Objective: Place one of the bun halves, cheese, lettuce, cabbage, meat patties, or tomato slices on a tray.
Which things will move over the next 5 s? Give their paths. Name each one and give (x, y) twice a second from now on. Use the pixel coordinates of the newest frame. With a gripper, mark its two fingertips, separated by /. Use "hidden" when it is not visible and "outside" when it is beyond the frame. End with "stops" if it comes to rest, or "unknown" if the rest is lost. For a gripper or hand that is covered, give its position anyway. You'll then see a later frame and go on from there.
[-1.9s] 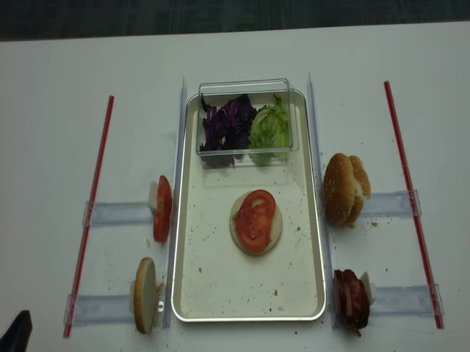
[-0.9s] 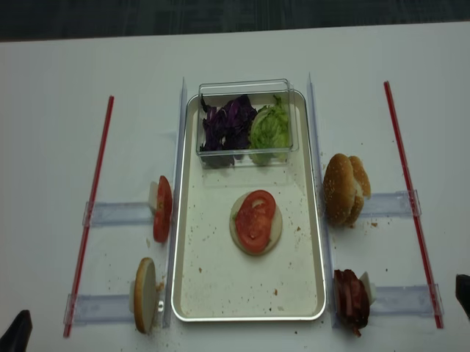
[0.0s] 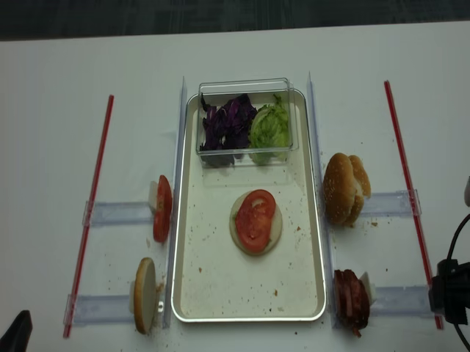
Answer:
round meat slice: (340, 295) (340, 295) (340, 295) (340, 295) (340, 295) (340, 295) (340, 295) (340, 295) (340, 295) (339, 290) (337, 283)
right gripper: (433, 309)/(469, 315) (432, 311)/(469, 316) (426, 284)/(469, 290) (401, 285)/(459, 290) (364, 290)/(411, 293) (327, 296)/(364, 296) (323, 296)/(352, 296) (327, 295)/(348, 295) (332, 294)/(344, 294) (333, 287)/(342, 287) (333, 280)/(342, 280)

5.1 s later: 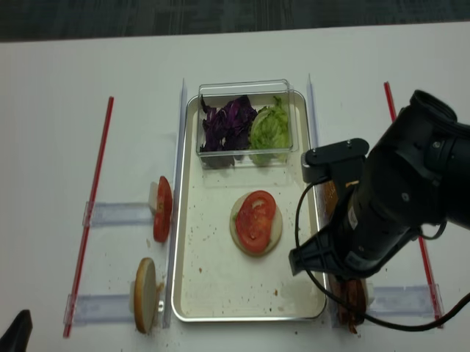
round meat slice: (337, 282) (336, 263) (362, 213) (360, 177) (295, 166) (251, 154) (251, 188) (250, 207) (250, 216) (253, 218) (256, 220)
right gripper: (333, 278)/(342, 278) (333, 260)/(342, 260) (358, 213)/(366, 213) (357, 176)/(366, 177) (297, 163)/(304, 166) (256, 150)/(260, 155) (253, 183)/(258, 188) (252, 202)/(257, 206) (251, 209)/(258, 213) (249, 211)/(266, 215) (248, 212)/(275, 217)

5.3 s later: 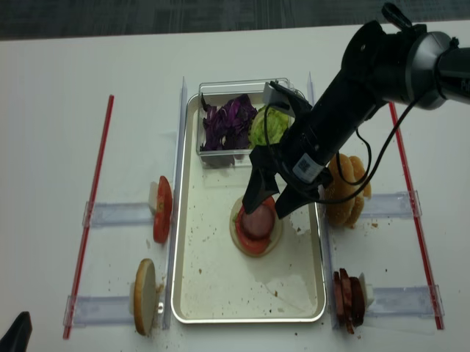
right gripper: (247, 213)/(281, 218) (245, 193)/(281, 198) (245, 175)/(281, 179) (266, 170)/(306, 170) (319, 166)/(364, 157) (369, 152)/(417, 150) (413, 148)/(463, 152) (426, 209)/(469, 214) outside outside outside

